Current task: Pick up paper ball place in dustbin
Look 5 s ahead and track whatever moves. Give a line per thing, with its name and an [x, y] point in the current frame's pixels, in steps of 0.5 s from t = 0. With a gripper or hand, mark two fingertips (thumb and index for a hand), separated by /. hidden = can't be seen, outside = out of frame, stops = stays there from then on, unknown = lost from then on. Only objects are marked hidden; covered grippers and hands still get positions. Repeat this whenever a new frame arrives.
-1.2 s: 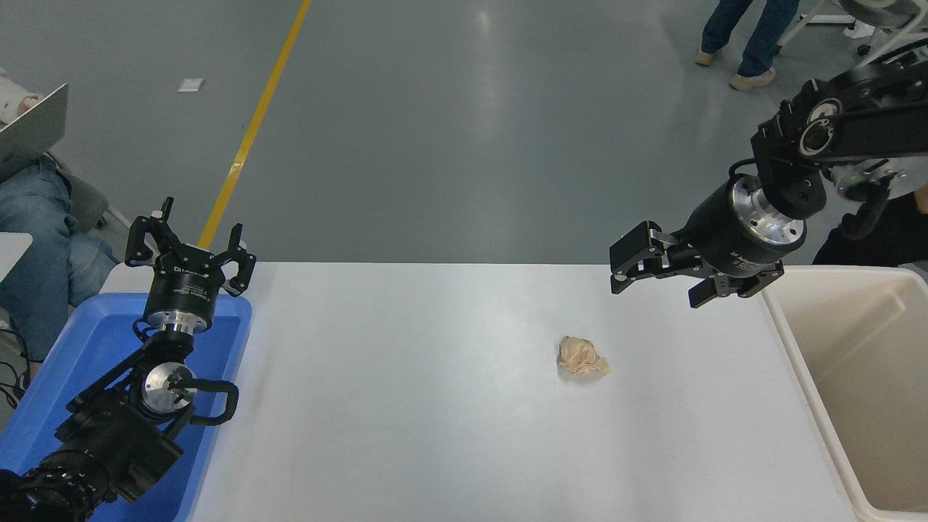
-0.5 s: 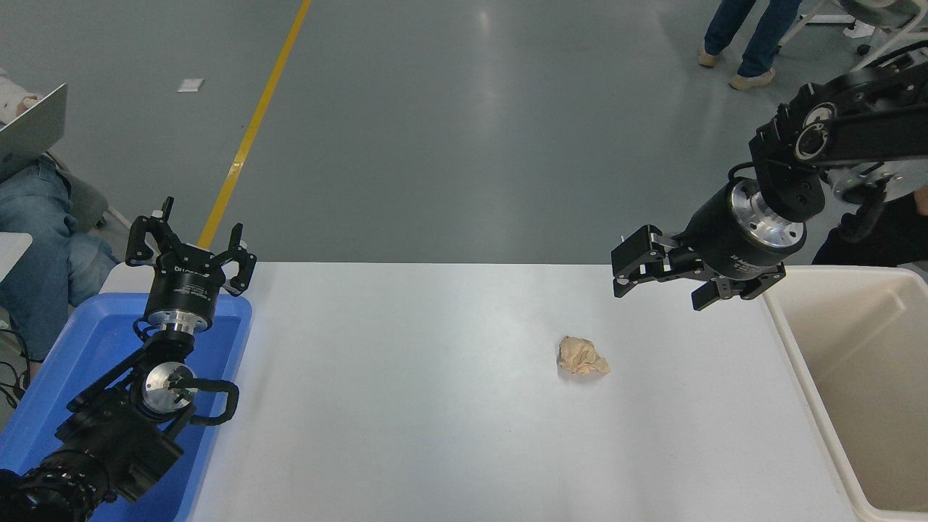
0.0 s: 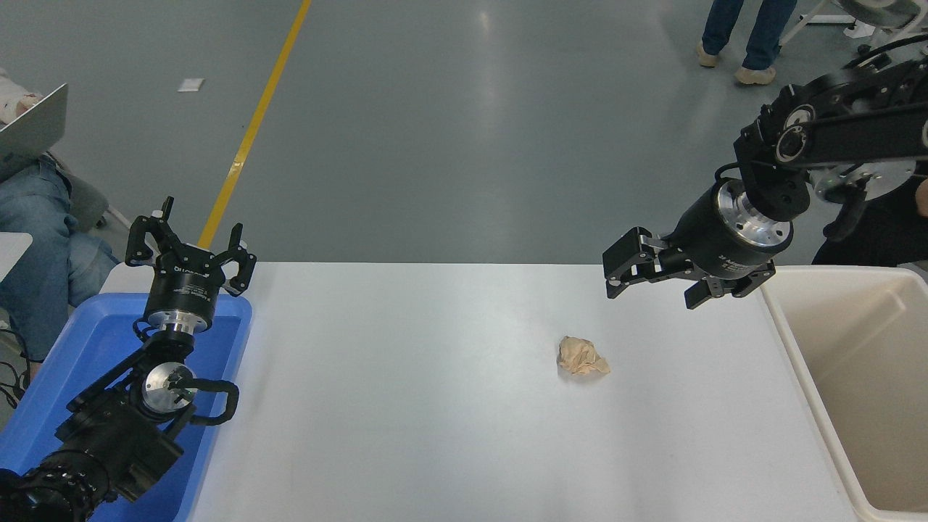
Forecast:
crumpled brown paper ball: [581, 358] [581, 358] [581, 358] [581, 358] [581, 358] [581, 358] [581, 358] [579, 359] [576, 357] [591, 324] [639, 243]
robot's right gripper: [615, 293]/[687, 304] [615, 294]/[687, 306] [608, 291]/[677, 303] [585, 270]/[643, 276] [564, 320]/[617, 332] [558, 333]/[608, 349] [558, 340]/[608, 359] [567, 348]/[594, 359] [580, 362]/[580, 362] [584, 330]/[584, 330] [637, 241]/[637, 241]

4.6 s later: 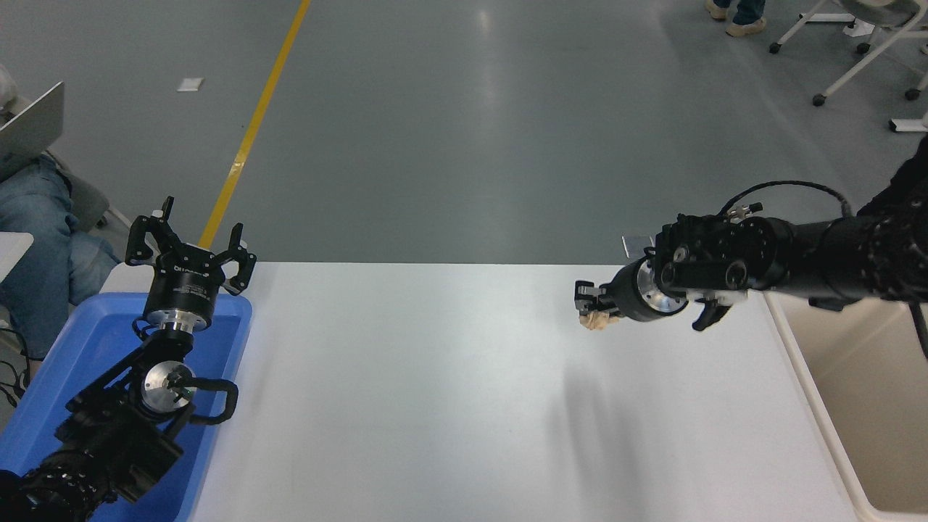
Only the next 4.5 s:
crumpled brown paper ball: [596, 315] [652, 221] [698, 172] [810, 173] [893, 255] [901, 339] hidden hidden hidden hidden
human hand: outside outside outside outside [854, 233]/[834, 244] [863, 248]/[847, 259] [862, 258]/[849, 269] [858, 262]/[845, 276] outside outside
robot's right gripper: [594, 314]/[594, 314] [648, 219]/[648, 219] [691, 170]/[691, 170] [826, 176]/[826, 176] [903, 257]/[903, 257] [913, 352]/[913, 352] [888, 364]/outside [886, 321]/outside [766, 219]/[816, 253] [607, 242]/[663, 259]

